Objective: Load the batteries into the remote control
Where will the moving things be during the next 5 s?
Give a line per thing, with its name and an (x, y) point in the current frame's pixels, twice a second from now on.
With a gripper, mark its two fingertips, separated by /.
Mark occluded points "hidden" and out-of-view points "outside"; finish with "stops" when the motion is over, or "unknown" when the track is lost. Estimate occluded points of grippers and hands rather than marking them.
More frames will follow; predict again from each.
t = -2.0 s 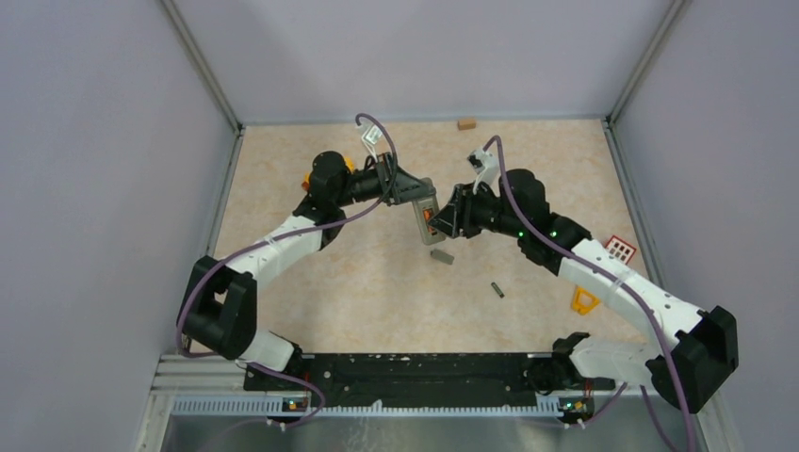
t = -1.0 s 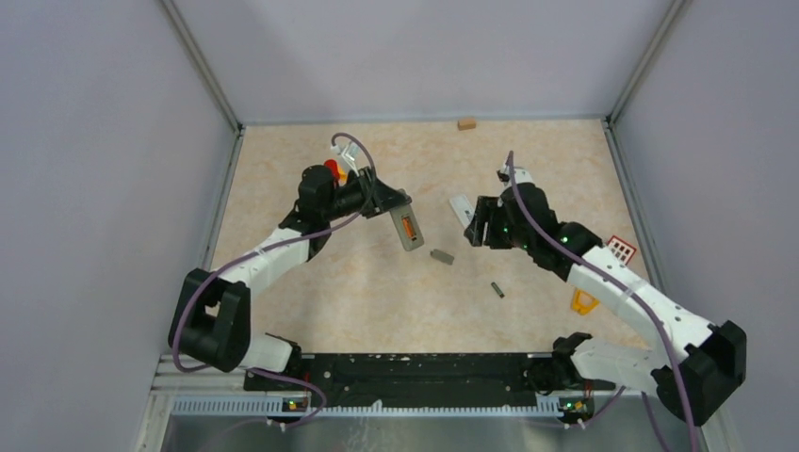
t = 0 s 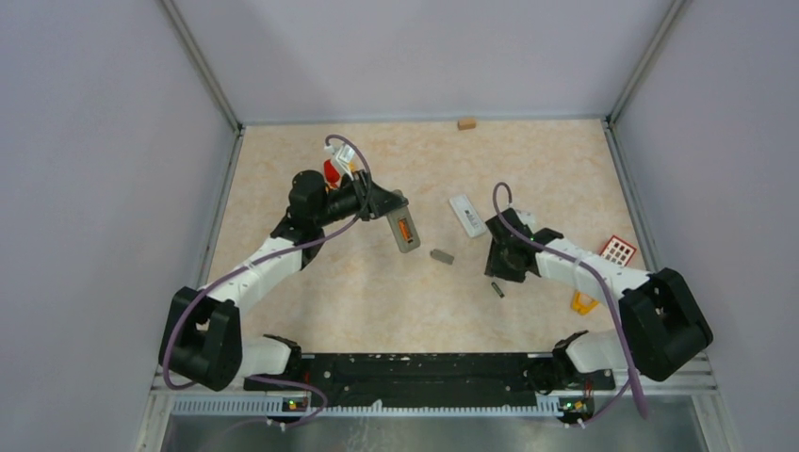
grey remote control: (402, 222) (396, 217) (375, 214) (340, 214) (312, 221) (303, 222) (307, 222) (312, 222) (314, 220) stops
small dark battery: (497, 290) (474, 296) (447, 302) (424, 306) (404, 309) hidden hidden hidden (443, 303) hidden hidden
robot's left gripper: (403, 200)/(407, 199) (397, 195)/(401, 195) (370, 192)/(375, 191) (326, 194)/(332, 190) (295, 205)/(301, 200) (281, 208)/(286, 202) (289, 207)/(295, 202) (294, 204)/(299, 199) (296, 201)/(302, 196) (303, 201)/(310, 197) (303, 204)/(310, 200)
robot's right gripper: (491, 273)/(504, 277) (478, 271)/(491, 286) (434, 273)/(456, 278) (434, 303)/(449, 300) (397, 304)/(416, 296) (408, 306)/(410, 305) (441, 291)/(441, 290) (444, 290)/(444, 290) (441, 290)/(446, 281) (428, 303)/(448, 308) (412, 316)/(432, 331)

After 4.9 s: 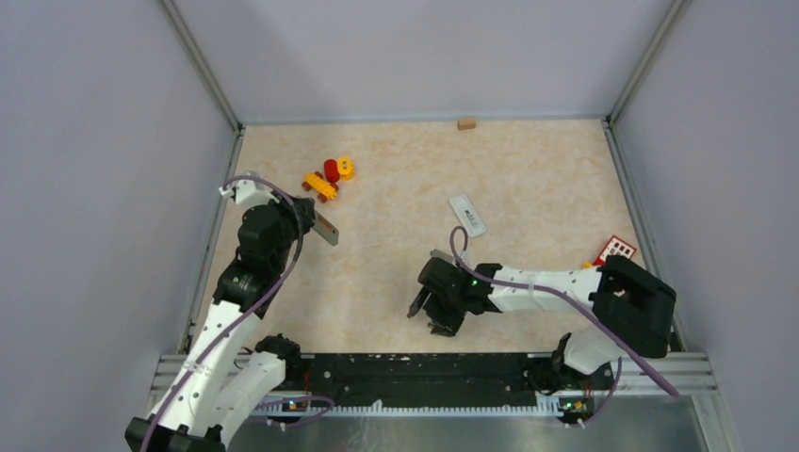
grey remote control: (318, 224) (320, 226) (321, 226) (337, 230) (364, 236) (382, 235) (391, 230) (393, 228) (392, 226) stops
small dark battery: hidden (434, 325) (434, 326) hidden hidden (408, 220) (402, 224) stops
robot's left gripper: (303, 204)/(310, 200) (307, 206)/(313, 202) (307, 206)/(313, 202) (319, 207)/(325, 203) (361, 214)/(366, 212) (389, 217)/(392, 216) (393, 206)/(395, 205) (394, 205)/(396, 204) stops
robot's right gripper: (410, 315)/(431, 330) (417, 319)/(436, 336) (428, 316)/(441, 331) (437, 324)/(441, 328) (456, 287)/(457, 288) (423, 228)/(424, 228) (402, 224)/(403, 223) (398, 230)/(398, 229) (398, 231)/(399, 230) (396, 230)/(399, 226) (398, 224)/(399, 224)

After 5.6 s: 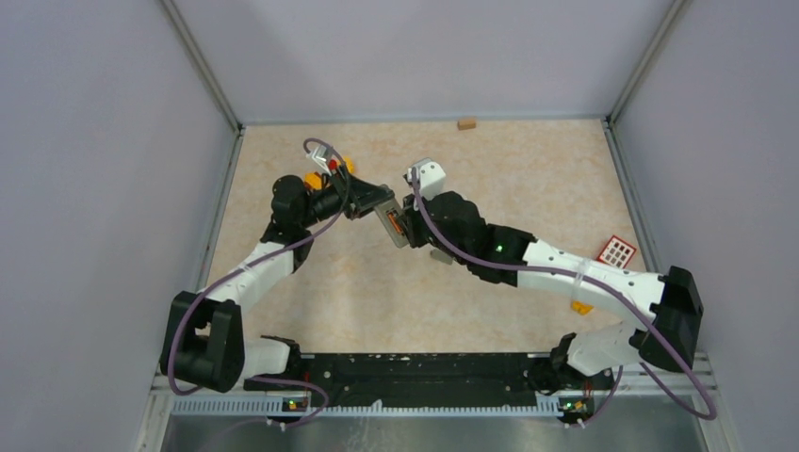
grey remote control: (392, 217) (393, 219) (395, 228) (392, 238) (390, 257) (390, 263) (370, 247) (363, 238) (365, 234) (368, 231) (391, 221)
small dark battery: (399, 222) (400, 224) (401, 233) (398, 238) hidden (397, 275) (407, 278) (412, 266) (414, 249) (416, 232) (407, 208)
robot's left gripper: (393, 195)/(394, 192) (394, 201)/(395, 197) (397, 208)/(398, 204) (391, 222)/(397, 219) (392, 245)/(399, 245) (386, 249)/(394, 251) (373, 237)/(381, 238) (325, 210)/(333, 208) (320, 208)/(328, 205) (351, 212)/(358, 210) (399, 193)/(403, 191)
robot's right gripper: (399, 216)/(400, 215) (395, 217)/(399, 215) (395, 218)/(398, 217) (417, 236)/(431, 233) (430, 272)/(447, 272) (429, 273)/(446, 273) (428, 275)/(442, 275) (417, 283)/(432, 284) (427, 280)/(428, 280) (423, 247)/(423, 247) (404, 205)/(404, 205)

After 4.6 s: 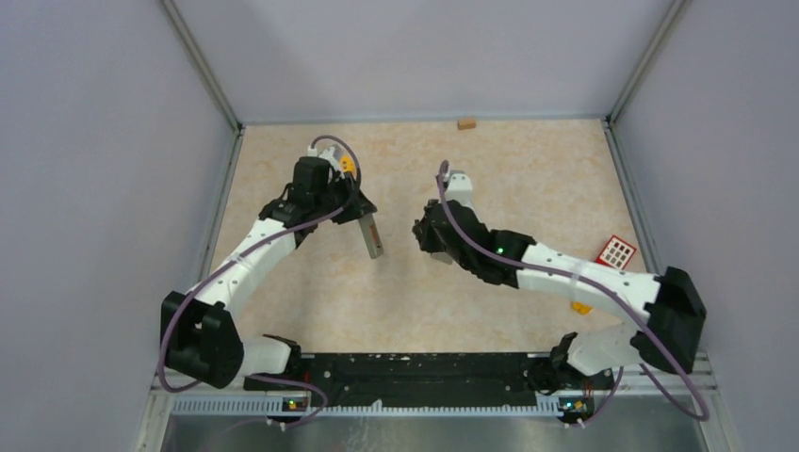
grey remote control: (368, 230) (393, 220) (400, 219) (403, 218) (404, 216) (404, 210) (403, 207) (401, 205) stops
small dark battery: (417, 227) (408, 211) (409, 220) (410, 224) (409, 219) (410, 214) (410, 212) (409, 211) stops
robot's left gripper: (368, 211)/(375, 208) (403, 193)/(406, 191) (406, 194)/(408, 191) (409, 194)/(410, 191) (409, 194)/(410, 190) (406, 185)/(408, 182) stops
robot's right gripper: (417, 227)/(418, 227) (404, 207)/(404, 206) (405, 207)/(406, 206) (405, 212)/(411, 209) (400, 225)/(423, 212) (408, 201)/(437, 209) (419, 194)/(432, 220) (401, 196)/(410, 223) stops

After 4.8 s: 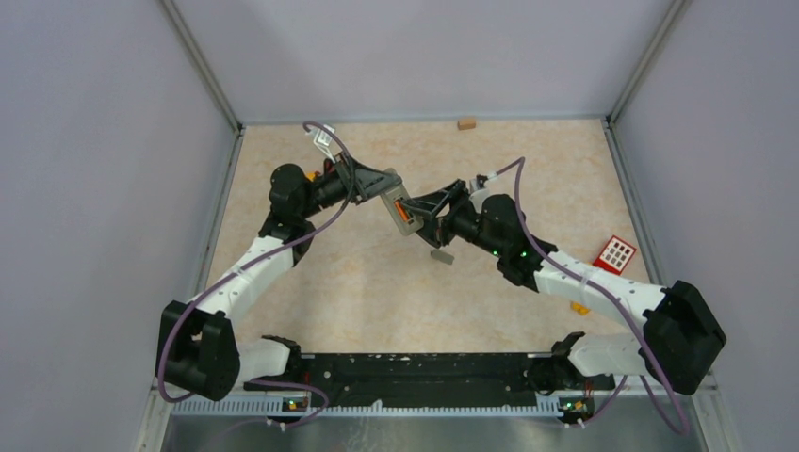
grey remote control: (399, 202) (392, 208) (378, 233) (396, 256) (398, 263) stops
small dark battery: (406, 209) (398, 213) (386, 237) (405, 259) (406, 264) stops
grey battery cover: (442, 256) (442, 256) (442, 256) (442, 256) (442, 256) (442, 256) (442, 256) (439, 243) (424, 219) (420, 220) (417, 221)
robot's left gripper: (399, 179)/(401, 178) (391, 185)/(393, 183) (371, 214)/(374, 211) (394, 243)/(398, 239) (376, 261)/(387, 249) (354, 272)/(372, 250) (343, 262)/(364, 241) (350, 251)/(372, 235) (385, 228)/(406, 226) (407, 225)/(415, 225) (416, 225)/(416, 225)
robot's right gripper: (402, 202)/(406, 219) (418, 209)/(432, 221) (433, 252)/(456, 246) (432, 249)/(454, 245) (429, 252)/(450, 244) (424, 255)/(439, 239) (432, 260)/(440, 249) (437, 241)/(442, 237) (425, 208)/(429, 212) (417, 211)/(419, 217) (412, 206)/(423, 226)

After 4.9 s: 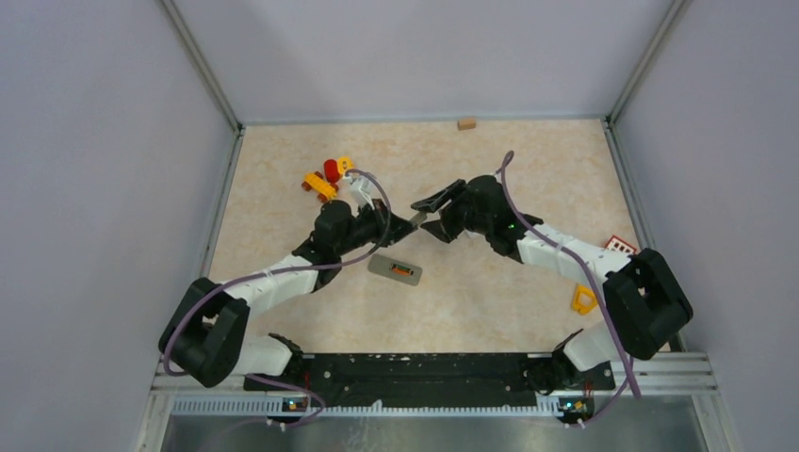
grey battery cover: (417, 220) (416, 231) (416, 243) (413, 245) (413, 246) (412, 247) (416, 263) (409, 263) (403, 261) (399, 267) (398, 268)
robot's left gripper: (415, 225)/(415, 225) (411, 235)/(411, 235) (409, 246)/(409, 246) (408, 249)/(408, 249) (407, 250)/(407, 250) (407, 248)/(408, 248) (386, 232)/(404, 228) (343, 257)/(365, 246) (350, 266)/(370, 256) (355, 273)/(375, 264) (357, 270)/(377, 261)
robot's right gripper: (413, 206)/(421, 224) (422, 229)/(438, 225) (423, 244)/(429, 240) (423, 244)/(423, 244) (422, 244)/(424, 242) (423, 243)/(423, 243) (434, 262)/(435, 262) (418, 267)/(418, 268) (411, 262)/(412, 262) (409, 270)/(409, 270) (409, 271)/(409, 271)

